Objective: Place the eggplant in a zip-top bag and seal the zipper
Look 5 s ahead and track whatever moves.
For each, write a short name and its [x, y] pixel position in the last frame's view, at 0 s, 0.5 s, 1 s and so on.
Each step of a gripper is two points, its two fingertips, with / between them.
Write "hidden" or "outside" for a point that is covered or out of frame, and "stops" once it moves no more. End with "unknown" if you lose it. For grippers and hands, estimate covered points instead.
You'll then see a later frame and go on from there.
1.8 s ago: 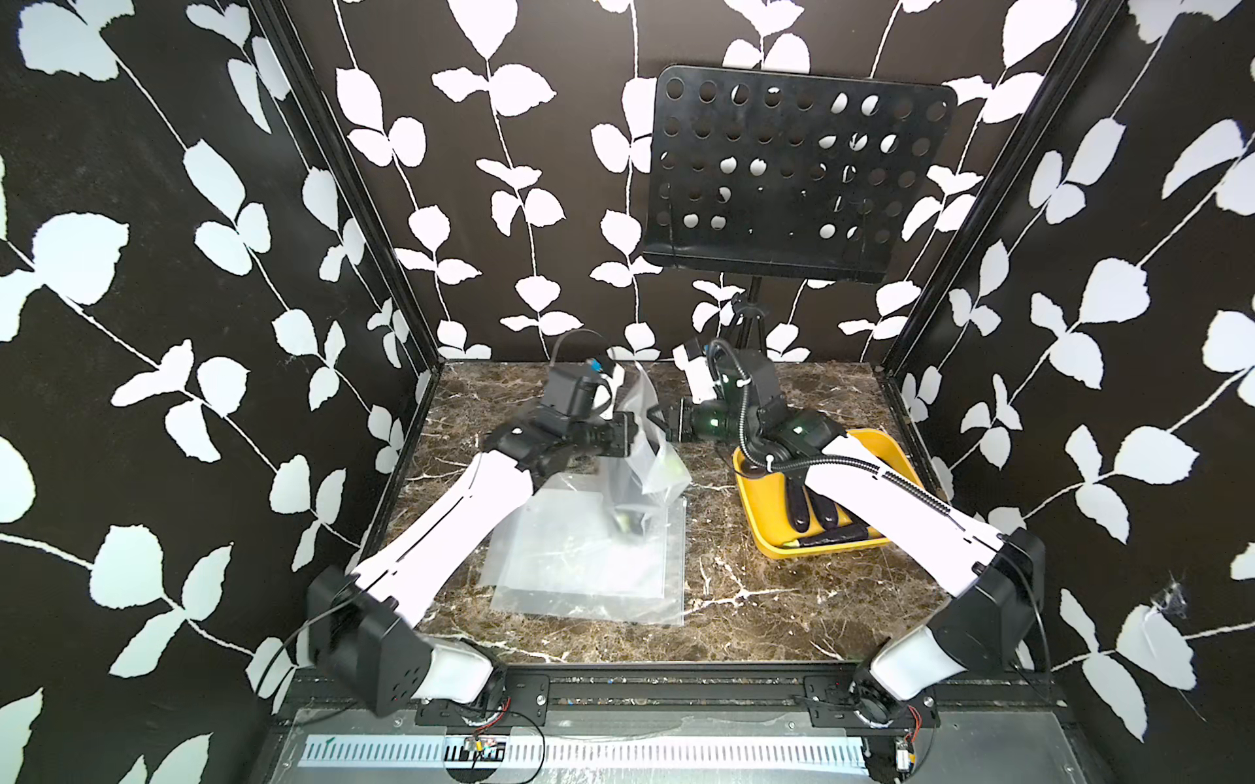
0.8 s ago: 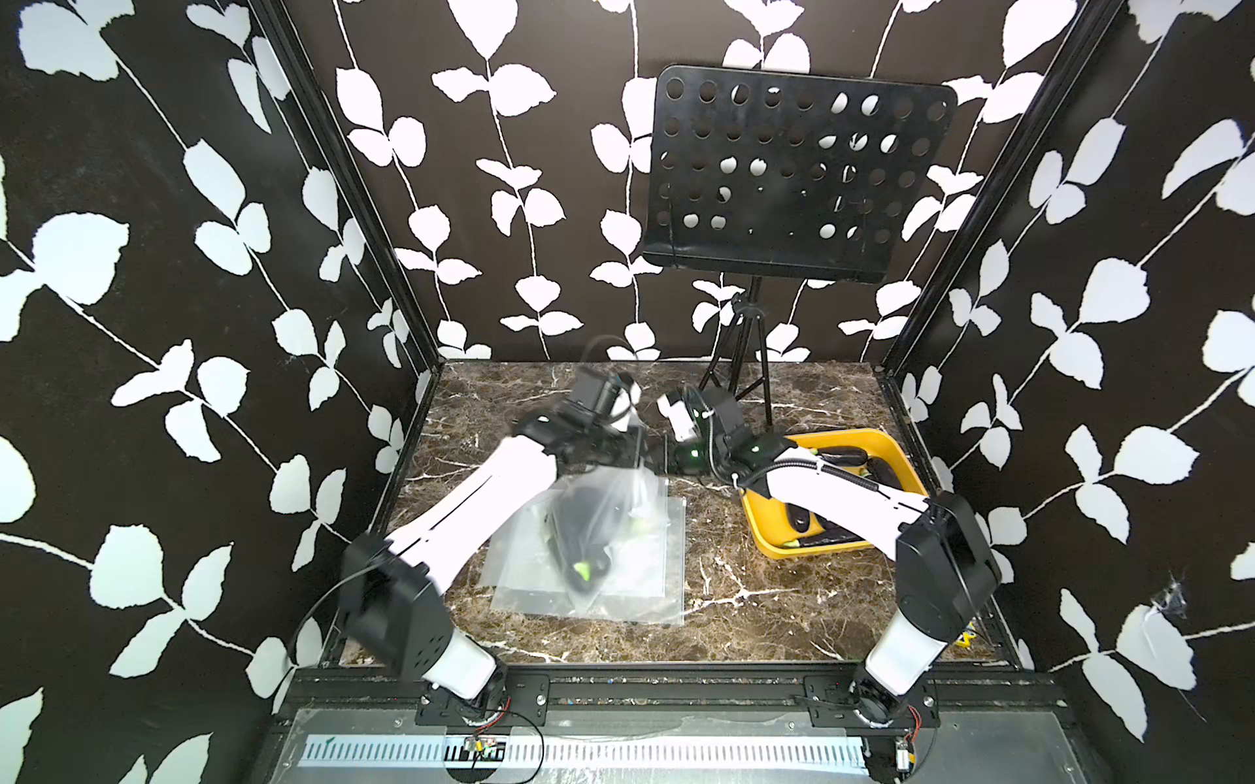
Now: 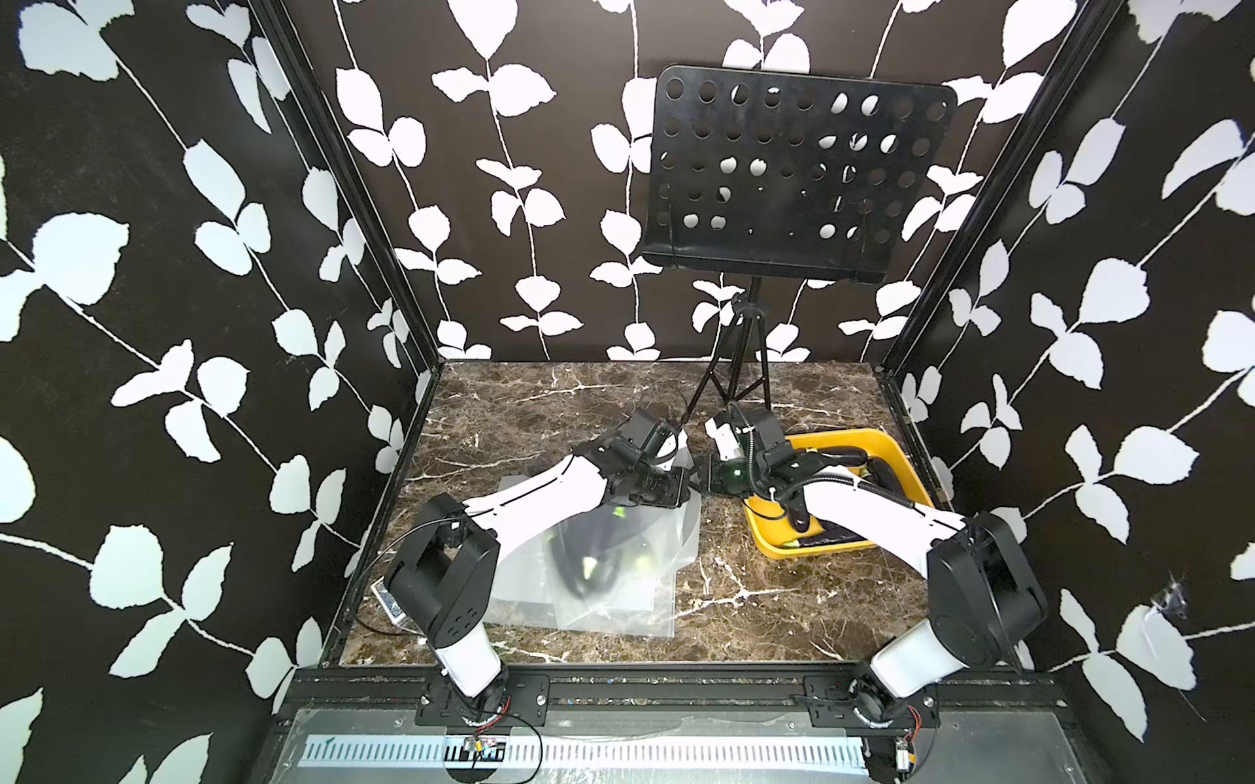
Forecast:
left gripper: [688, 486]/[688, 494] [688, 494]/[688, 502] [688, 494]/[688, 502] [688, 493]/[688, 502] [679, 480]/[678, 490] [662, 452]/[655, 468] [662, 441]/[651, 458] [672, 449]/[661, 464] [676, 453]/[664, 468] stops
right gripper: [688, 478]/[688, 484] [688, 455]/[692, 465] [680, 449]/[684, 459] [680, 451]/[684, 461] [679, 454]/[683, 463] stops

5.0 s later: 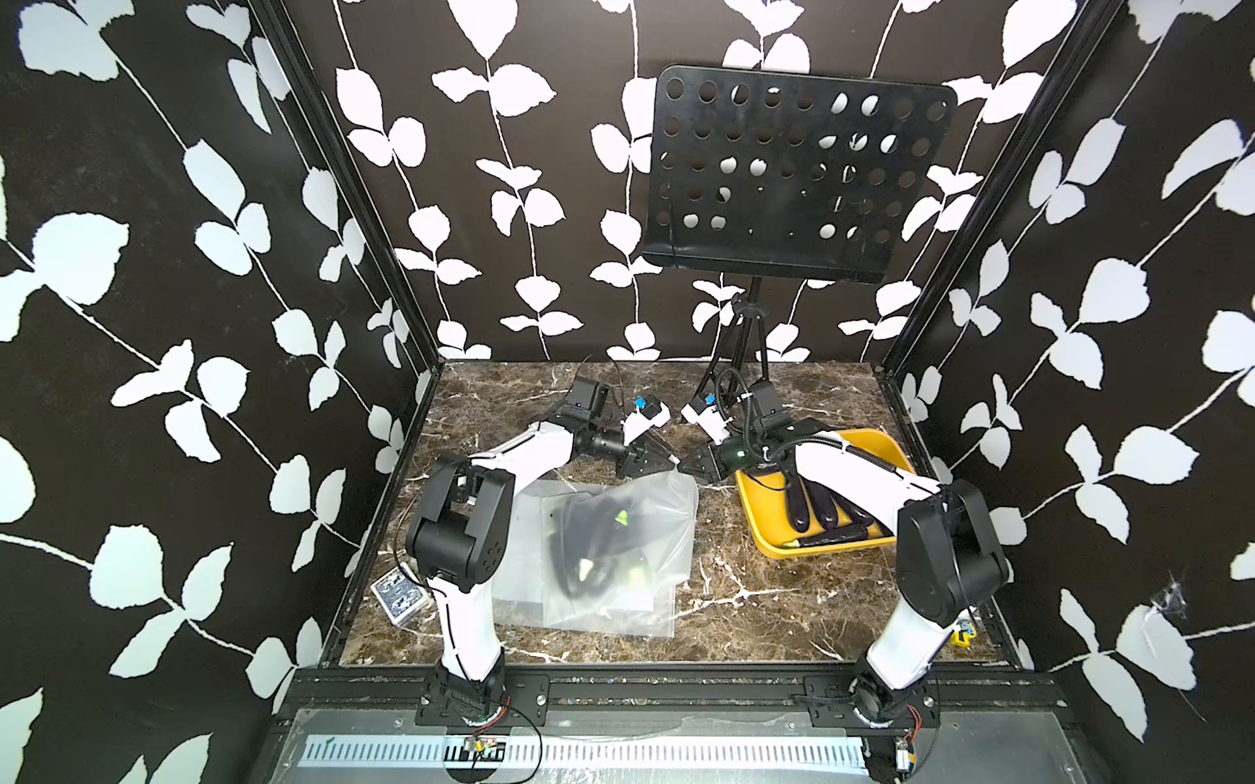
left gripper: [680, 459]/[669, 470] [680, 463]/[678, 468] [684, 456]/[682, 462] [684, 452]/[682, 457] stops

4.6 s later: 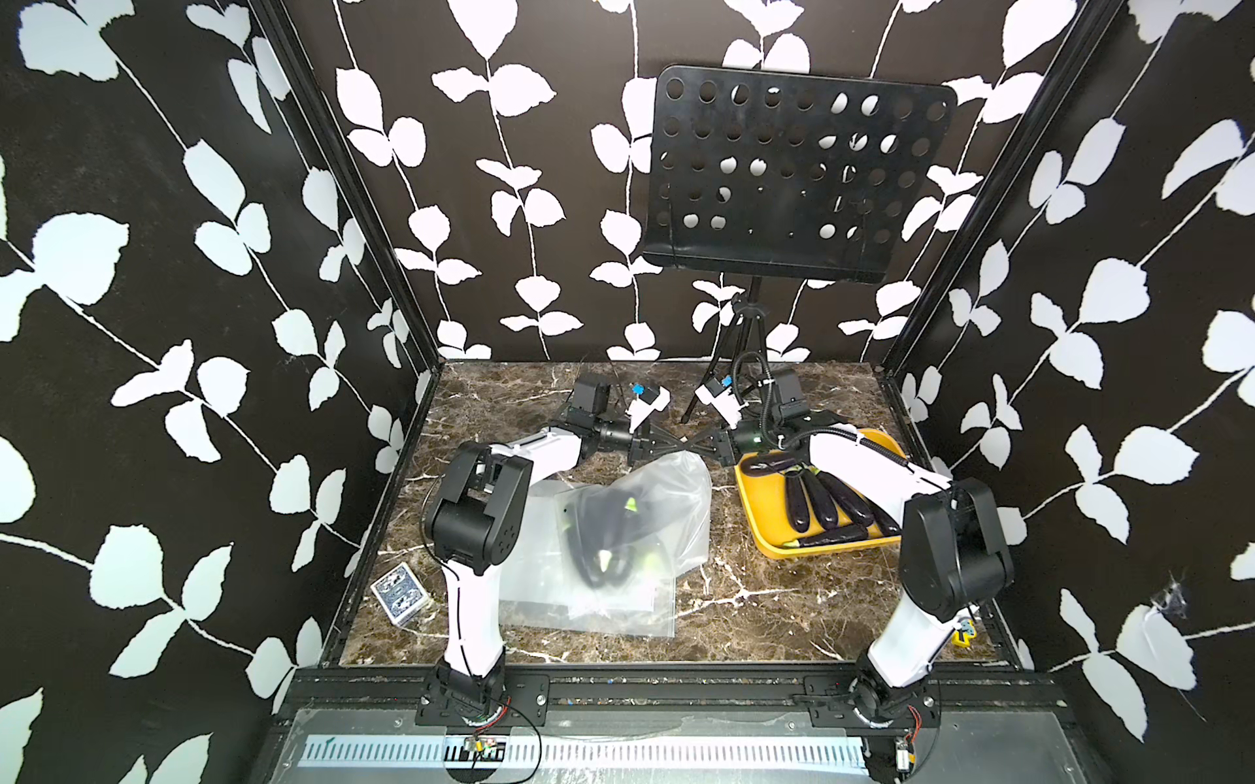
zip-top bag with eggplants: [633, 521] [633, 521] [631, 516] [629, 508] [629, 503] [631, 501] [633, 500] [633, 498] [633, 496] [635, 488] [602, 447]
left gripper: [688, 445]/[686, 451] [688, 445]/[686, 451] [682, 438]/[680, 444] [673, 426]/[671, 432] [667, 417]/[665, 423] [664, 414]/[662, 420] [661, 412]/[659, 417] [659, 410]/[657, 416] [657, 408]/[655, 414] [653, 402]/[651, 408] [576, 377]/[575, 382]
right gripper: [686, 445]/[688, 451] [688, 449]/[690, 455] [690, 454]/[692, 460] [692, 457]/[694, 463] [694, 462]/[696, 467] [699, 475]/[701, 480] [706, 492]/[708, 498] [712, 502]/[716, 508] [712, 500]/[716, 510] [702, 439]/[706, 453] [691, 440]/[696, 453]

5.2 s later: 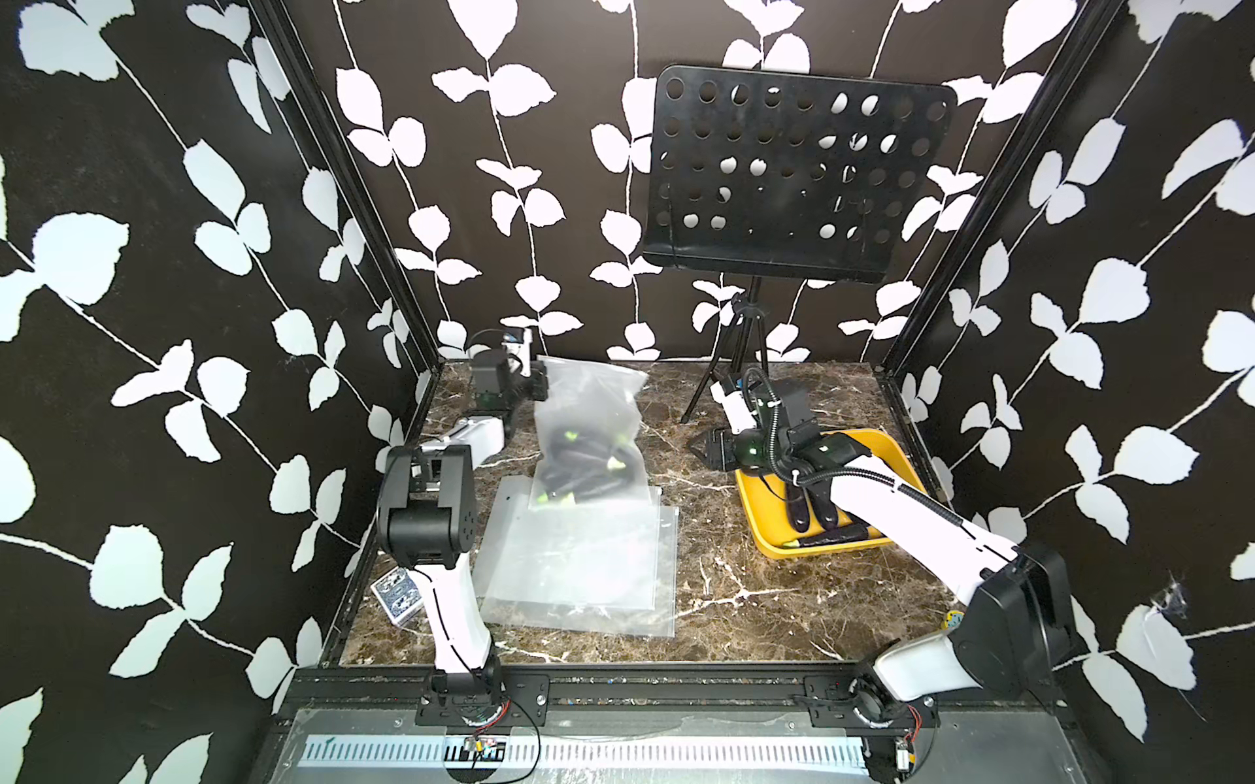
zip-top bag with eggplants: [588, 431] [543, 404] [518, 404] [508, 397] stops
left gripper: [545, 367]/[545, 372] [500, 345]/[500, 351] [461, 355]/[461, 361] [461, 355]/[461, 361] [471, 353]/[455, 353] [536, 332]/[532, 352] [647, 429]/[636, 449] [666, 527]/[658, 545] [665, 556]/[659, 574] [669, 556]/[664, 573] [674, 550]/[668, 567]
right gripper: [686, 441]/[692, 453] [677, 445]/[682, 457] [671, 453]/[677, 463] [668, 456]/[674, 465] [671, 457]/[677, 466] [688, 458]/[693, 470] [713, 450]/[715, 464] [716, 457]/[718, 470] [713, 460]/[715, 474] [711, 468]/[713, 482] [713, 475]/[715, 489]

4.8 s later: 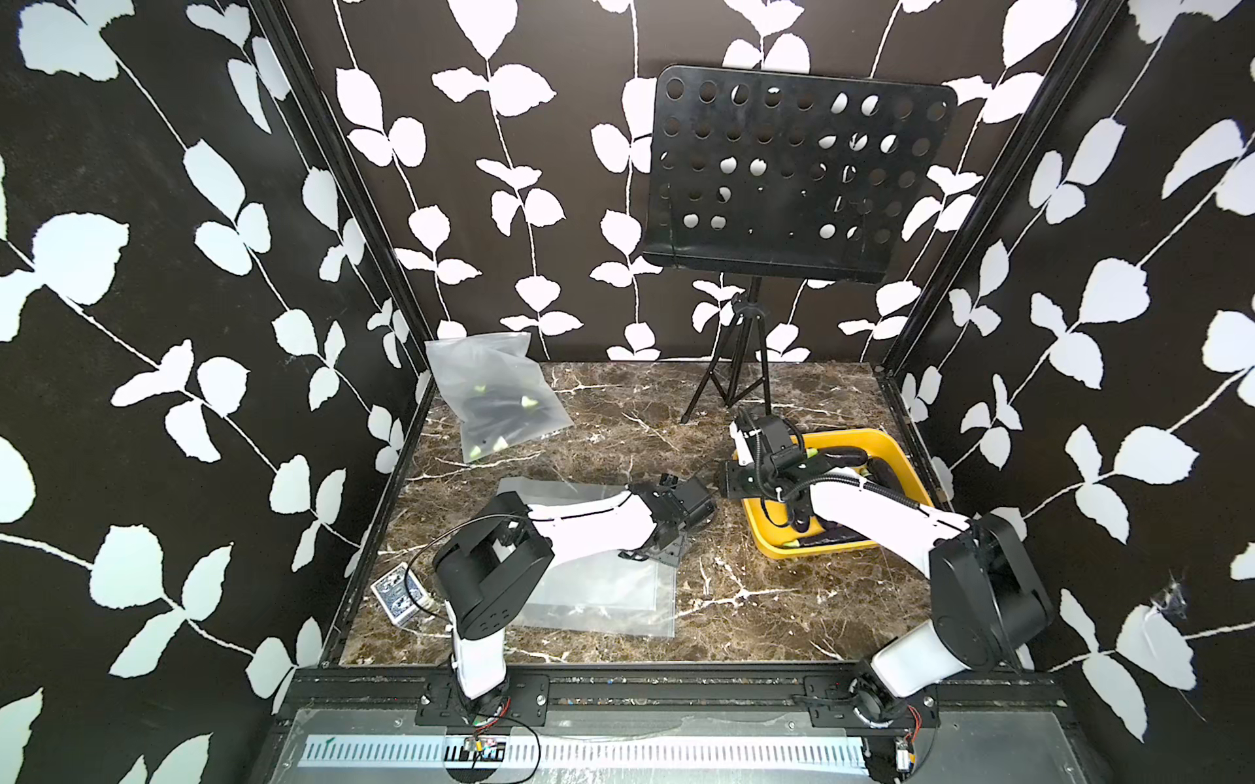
left gripper: [677, 549]/[671, 566] [671, 553]/[665, 568] [675, 551]/[669, 564] [668, 553]/[664, 564] [661, 552]/[658, 561] [652, 543]/[650, 550] [646, 533]/[644, 541] stops
right gripper: [712, 474]/[714, 488] [716, 476]/[718, 490] [716, 474]/[718, 488] [716, 476]/[718, 489] [715, 477]/[717, 491] [696, 485]/[698, 498] [665, 497]/[669, 509] [657, 500]/[661, 512] [649, 503]/[653, 515] stops

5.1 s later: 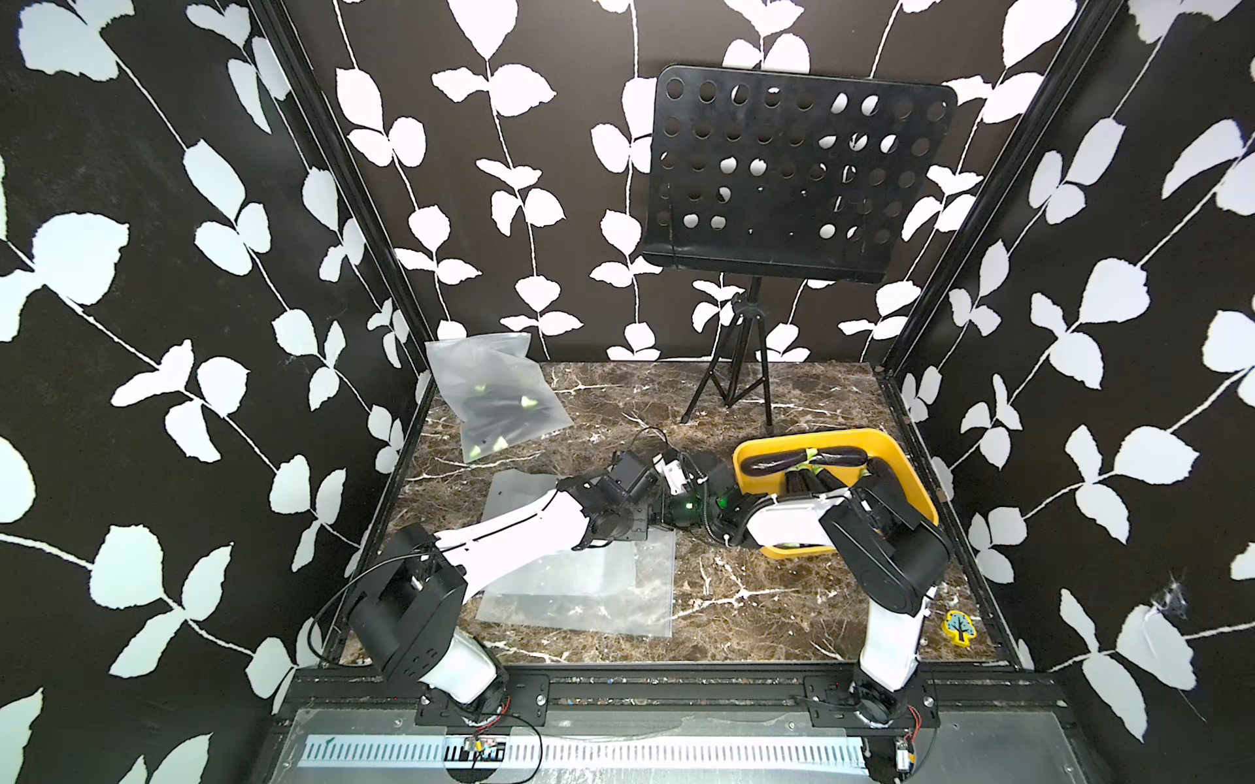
empty zip-top bag: [557, 533] [555, 535] [556, 537] [554, 534] [552, 531] [557, 531] [559, 531] [566, 528] [585, 518] [591, 528] [592, 531]
left gripper: [639, 531]/[637, 539] [635, 533]/[633, 541] [635, 536]/[633, 544] [631, 532]/[629, 540] [627, 526]/[625, 533] [632, 527]/[630, 535] [633, 529]/[631, 537] [632, 526]/[631, 533] [648, 502]/[646, 510] [661, 511]/[659, 519] [666, 512]/[664, 520]
right gripper: [641, 510]/[647, 521] [637, 511]/[643, 523] [637, 510]/[643, 522] [636, 504]/[641, 516] [633, 498]/[637, 510] [633, 500]/[637, 512] [634, 507]/[638, 518] [639, 519]/[643, 525] [662, 515]/[665, 523] [672, 514]/[676, 523] [718, 486]/[723, 500]

